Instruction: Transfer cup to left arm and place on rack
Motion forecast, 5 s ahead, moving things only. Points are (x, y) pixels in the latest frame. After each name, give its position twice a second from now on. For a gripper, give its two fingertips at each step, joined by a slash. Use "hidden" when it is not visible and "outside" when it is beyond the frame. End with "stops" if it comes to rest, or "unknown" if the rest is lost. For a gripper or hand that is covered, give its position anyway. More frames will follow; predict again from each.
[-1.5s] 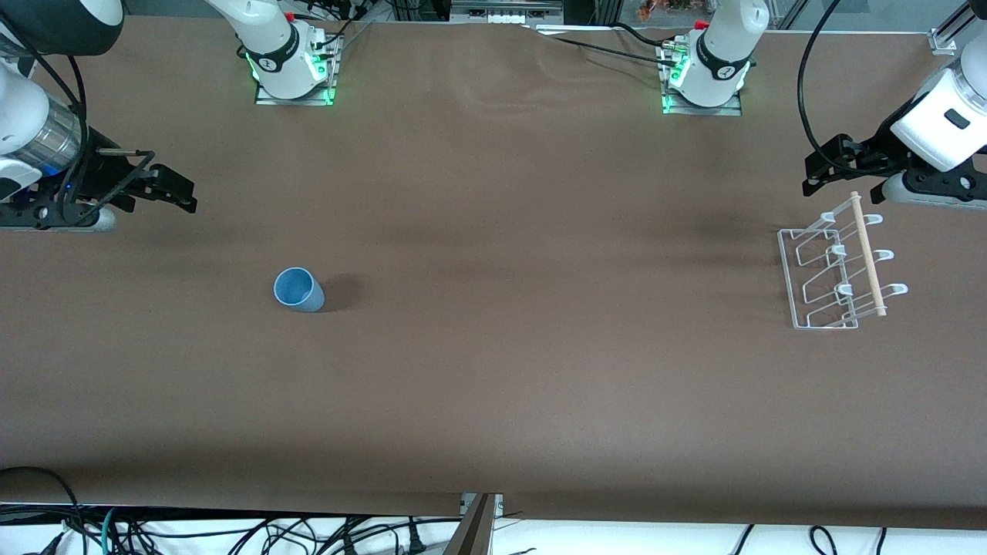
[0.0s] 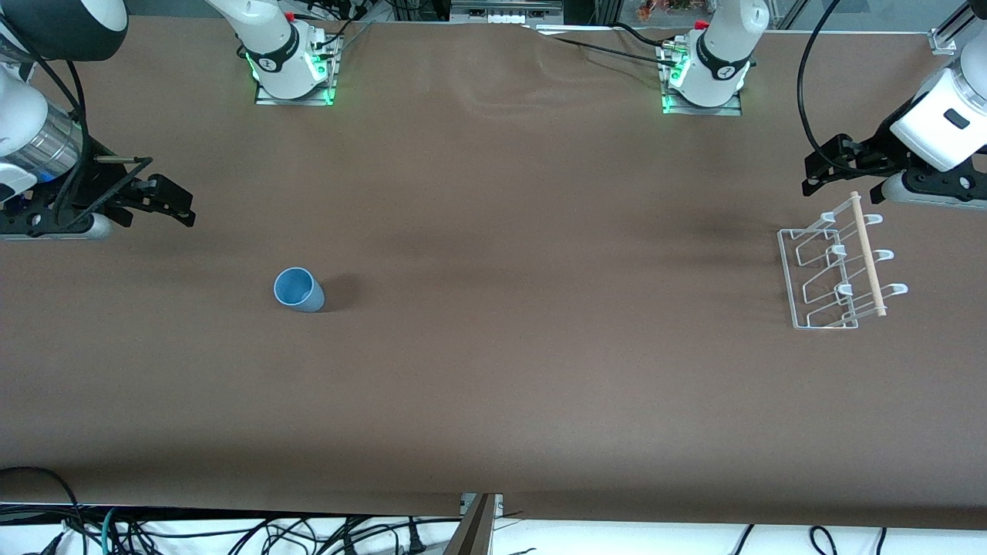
robot's right gripper: (133, 222)/(190, 222) (134, 224)/(192, 219) (140, 226)/(198, 221) (142, 228)/(199, 223) (148, 231)/(204, 226) (179, 255)/(232, 250) (222, 285)/(270, 277) (241, 290)/(285, 281) (255, 294)/(296, 286) (277, 293)/(290, 291) (281, 293)/(284, 292)

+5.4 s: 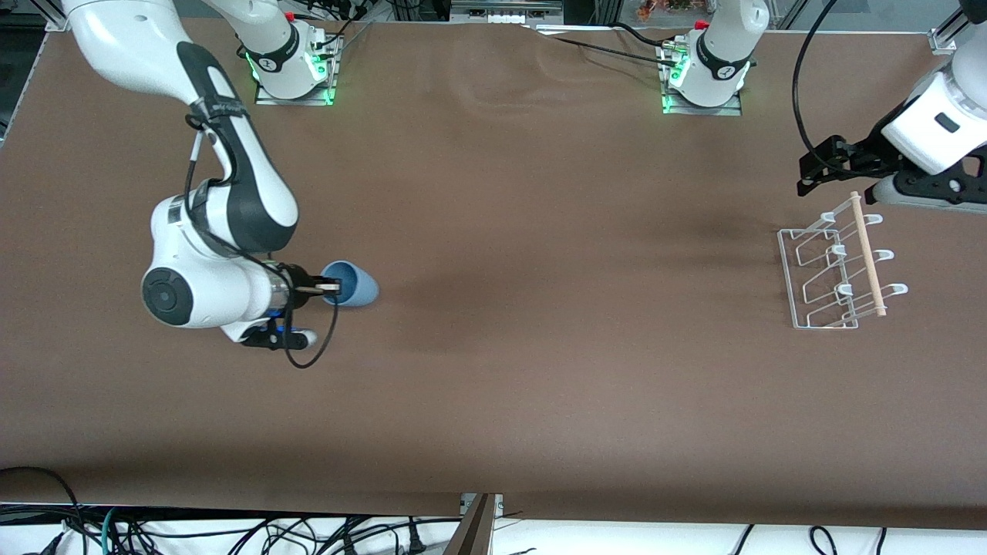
blue cup: (350, 285) (469, 264) (556, 239) (560, 241) (566, 240) (569, 238) (571, 238) (573, 240) (623, 245) (721, 236) (818, 226)
robot's left gripper: (801, 190)/(863, 197) (734, 186)/(786, 201) (680, 180)/(709, 222) (660, 185)/(668, 240) (621, 217)/(628, 273) (574, 218)/(578, 272) (570, 221)/(573, 266) (576, 223)/(579, 267) (634, 226)/(637, 268) (755, 231)/(766, 272) (866, 199)/(892, 237)
robot's right gripper: (331, 284)/(334, 284) (462, 259)/(464, 260) (546, 229)/(548, 231) (553, 229)/(555, 231) (557, 227)/(558, 229) (563, 222)/(565, 224) (564, 224)/(565, 226) (510, 255)/(525, 277) (362, 263)/(383, 301) (252, 237)/(297, 261) (219, 218)/(269, 229)

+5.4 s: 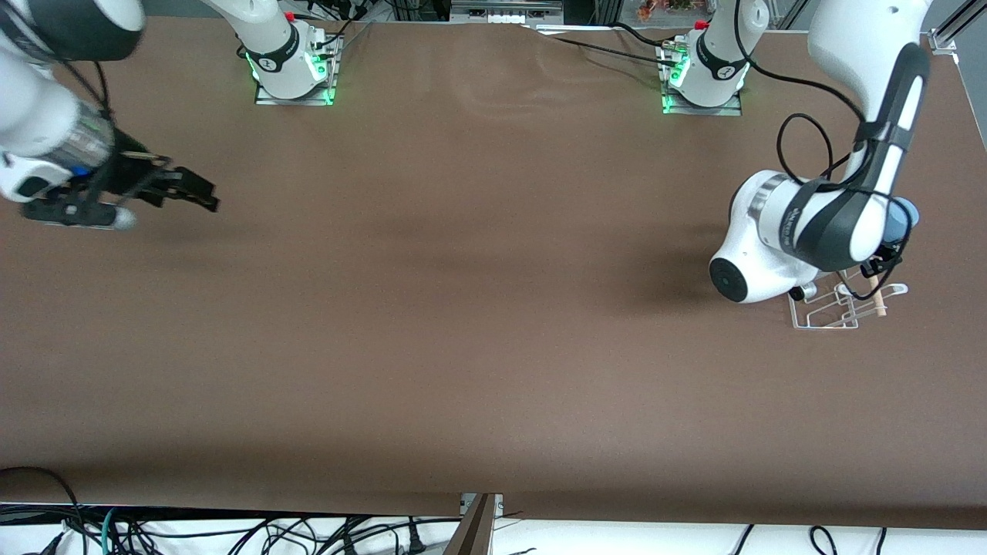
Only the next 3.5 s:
blue cup: (894, 219) (874, 201) (852, 198) (845, 199) hidden hidden (805, 233) (805, 233)
robot's left gripper: (878, 203)/(903, 238) (863, 184)/(885, 217) (845, 181)/(865, 212) (835, 181)/(861, 218) (824, 190)/(868, 218) (783, 208)/(840, 219) (793, 256)/(855, 261) (798, 243)/(857, 244)
robot's right gripper: (161, 203)/(211, 207) (133, 206)/(183, 210) (121, 214)/(172, 216) (118, 216)/(170, 217) (131, 219)/(183, 219) stops

